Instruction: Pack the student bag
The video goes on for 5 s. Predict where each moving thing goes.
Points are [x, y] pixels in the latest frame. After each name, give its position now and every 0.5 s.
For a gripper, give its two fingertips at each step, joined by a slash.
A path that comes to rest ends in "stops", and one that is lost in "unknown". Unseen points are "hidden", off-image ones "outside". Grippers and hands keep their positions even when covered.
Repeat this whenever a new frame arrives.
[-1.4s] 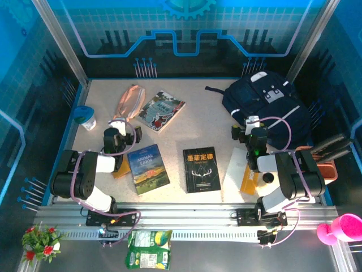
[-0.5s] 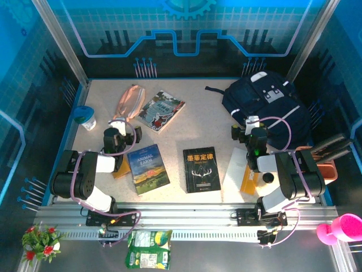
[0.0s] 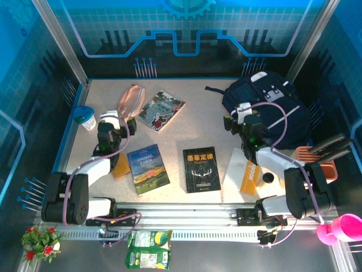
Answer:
navy backpack: [266, 109] [263, 108] [261, 108] [259, 108] [253, 108] [246, 109] [240, 109] [240, 109] [241, 109] [239, 107] [214, 102]
left gripper: [105, 121]/[132, 121] [119, 119]/[139, 121] [133, 116]/[146, 120] [146, 114]/[152, 120] [163, 116]/[169, 122] [182, 118]/[188, 124] [200, 120]/[205, 125] [207, 117]/[212, 125] [211, 118]/[217, 125] [209, 116]/[212, 118] [179, 99]/[182, 101]
right gripper: [226, 118]/[255, 113] [226, 117]/[247, 115] [226, 116]/[239, 118] [226, 115]/[232, 121] [221, 118]/[226, 123] [216, 120]/[220, 125] [212, 123]/[214, 128] [222, 113]/[221, 121] [228, 116]/[226, 124] [234, 114]/[231, 122] [234, 115]/[231, 122]

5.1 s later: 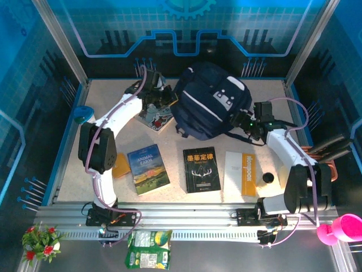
navy backpack: [211, 101] [206, 105] [201, 108] [206, 109] [219, 110] [218, 108] [217, 107] [216, 107] [215, 106] [214, 106] [212, 106]
left gripper: [175, 96]/[178, 99] [173, 108]/[175, 111] [171, 120]/[173, 123] [178, 123]/[180, 126] [186, 111]/[188, 115] [198, 111]/[201, 120] [218, 132]/[221, 142] [222, 127]/[225, 135] [226, 121]/[228, 127] stops
right gripper: [234, 115]/[231, 122] [230, 114]/[227, 121] [226, 112]/[223, 119] [230, 116]/[228, 121] [238, 120]/[237, 123] [236, 117]/[234, 120] [231, 114]/[230, 117] [230, 113]/[229, 115] [229, 111]/[228, 114] stops

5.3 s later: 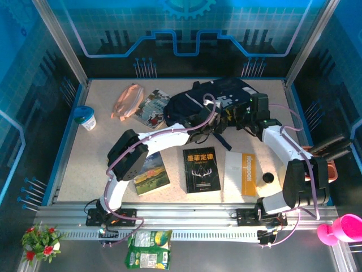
navy backpack: [212, 105] [211, 104] [209, 104] [209, 105] [211, 106] [213, 106] [215, 107] [216, 107] [218, 108] [219, 108] [221, 109]
left gripper: [225, 119]/[226, 123] [224, 119]/[225, 121] [218, 123]/[218, 124] [207, 126]/[207, 128] [192, 128]/[193, 130] [187, 129]/[188, 131] [188, 131]/[188, 133] [189, 133]/[189, 135] [191, 134]/[191, 136] [193, 135]/[193, 137] [195, 136]/[195, 138]
right gripper: [227, 109]/[226, 112] [226, 108]/[225, 111] [225, 110]/[224, 113] [224, 111]/[223, 114] [225, 113]/[224, 116] [227, 113]/[225, 117] [229, 112]/[227, 117] [232, 110]/[229, 118] [228, 115]/[225, 122] [221, 123]/[218, 128] [214, 131]/[212, 135]

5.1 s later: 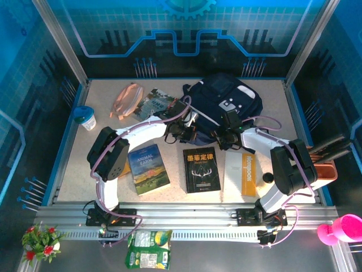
navy backpack: [221, 109] [225, 109] [228, 110] [232, 110] [233, 112] [234, 114] [237, 115] [238, 115] [235, 113] [231, 111] [229, 110]
left gripper: [195, 136]/[195, 138] [201, 135]/[200, 137] [206, 135]/[205, 137] [211, 135]/[211, 136] [215, 138]/[214, 140] [218, 141]/[218, 143] [210, 136]/[209, 138] [203, 124]/[202, 125] [194, 123]/[195, 127] [186, 125]/[187, 131] [179, 131]/[182, 139]
right gripper: [214, 131]/[212, 135] [224, 127]/[223, 132] [234, 123]/[235, 129] [243, 120]/[245, 126] [237, 129]/[237, 134] [231, 137]/[230, 141] [238, 137]/[238, 140] [241, 134]/[240, 137] [235, 130]/[234, 135] [228, 126]/[226, 134] [221, 126]/[218, 136]

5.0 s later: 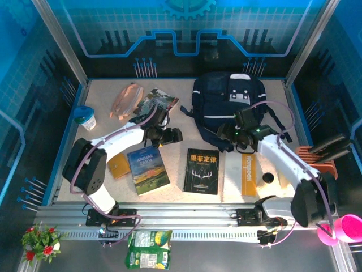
black book with antlers: [201, 171] [201, 171] [200, 171] [200, 170] [200, 168] [198, 164] [181, 141] [179, 110] [180, 96] [186, 98] [213, 108]
left gripper: [179, 131]/[182, 139] [187, 145]/[191, 154] [190, 153]/[193, 161] [191, 154]/[193, 160] [192, 154]/[194, 158] [190, 151]/[192, 155] [173, 130]/[175, 133] [167, 102]/[170, 106] [166, 91]/[170, 94] [167, 91]/[172, 94] [176, 95]/[184, 101]
right gripper: [221, 126]/[218, 136] [211, 150]/[210, 159] [209, 154]/[208, 163] [208, 153]/[207, 162] [207, 152]/[206, 160] [206, 149]/[206, 158] [202, 134]/[206, 145] [201, 118]/[208, 137] [196, 104]/[197, 123] [197, 104]/[197, 115] [220, 111]/[220, 115]

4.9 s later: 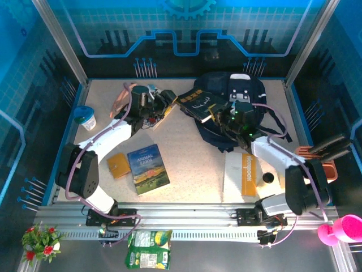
navy backpack: [229, 110] [229, 110] [228, 110] [217, 110] [214, 110] [214, 110] [214, 109] [215, 109] [217, 109] stops
black book with antlers: [201, 105] [248, 116] [250, 121] [241, 119] [247, 119] [256, 119] [259, 119] [270, 121] [265, 120] [247, 116] [229, 108]
left gripper: [167, 92]/[177, 98] [203, 104]/[205, 111] [214, 127]/[214, 134] [210, 133]/[209, 140] [214, 131]/[211, 137] [220, 128]/[213, 134] [218, 129]/[214, 133] [217, 120]/[215, 122] [220, 106]/[219, 108] [223, 101]/[222, 103] [222, 98]/[221, 100]
right gripper: [209, 108]/[209, 112] [248, 119]/[249, 123] [251, 123]/[251, 127] [246, 120]/[246, 124] [253, 121]/[253, 125] [261, 122]/[261, 126] [263, 121]/[263, 125] [272, 124]/[272, 128] [268, 124]/[268, 128] [253, 120]/[253, 124] [235, 112]/[235, 116]

